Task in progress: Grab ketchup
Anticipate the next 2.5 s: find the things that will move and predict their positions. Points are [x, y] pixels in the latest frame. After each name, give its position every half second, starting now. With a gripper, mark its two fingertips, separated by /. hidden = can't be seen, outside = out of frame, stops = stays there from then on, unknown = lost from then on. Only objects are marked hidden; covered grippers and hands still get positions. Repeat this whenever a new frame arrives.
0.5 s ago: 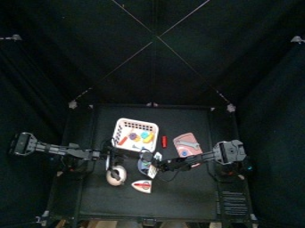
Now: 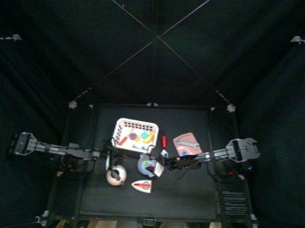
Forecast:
right gripper: [146, 168]/[152, 158] [162, 150]/[167, 141] [159, 144]/[167, 137] [160, 144]/[167, 138] stops

